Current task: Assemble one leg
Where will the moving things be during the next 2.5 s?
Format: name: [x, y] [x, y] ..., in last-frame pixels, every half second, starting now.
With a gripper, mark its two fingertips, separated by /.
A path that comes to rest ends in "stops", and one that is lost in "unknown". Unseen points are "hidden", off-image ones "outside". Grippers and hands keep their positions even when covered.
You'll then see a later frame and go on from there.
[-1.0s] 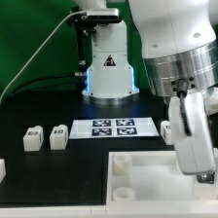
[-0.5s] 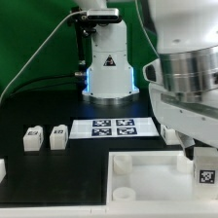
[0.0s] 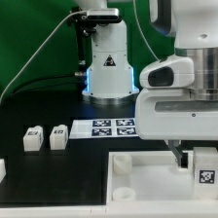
white square tabletop with corner sockets: [162, 177] [162, 176] [163, 176] [163, 174] [162, 171] [159, 177]
gripper: [190, 166]/outside [198, 168]/outside [199, 166]/outside [205, 164]/[214, 174] [209, 164]/[206, 175] [209, 160]/[204, 178]

